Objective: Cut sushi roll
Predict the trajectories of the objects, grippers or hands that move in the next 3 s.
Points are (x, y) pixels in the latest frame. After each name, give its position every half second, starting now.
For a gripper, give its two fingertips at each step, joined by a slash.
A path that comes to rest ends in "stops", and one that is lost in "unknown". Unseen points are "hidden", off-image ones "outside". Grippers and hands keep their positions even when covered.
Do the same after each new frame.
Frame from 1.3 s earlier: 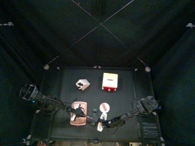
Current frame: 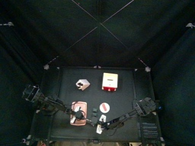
robot's left gripper: (84, 117)/(83, 120) (85, 118)/(84, 120) (85, 118)/(84, 120) (85, 119)/(84, 121) (84, 121)/(83, 123) stops

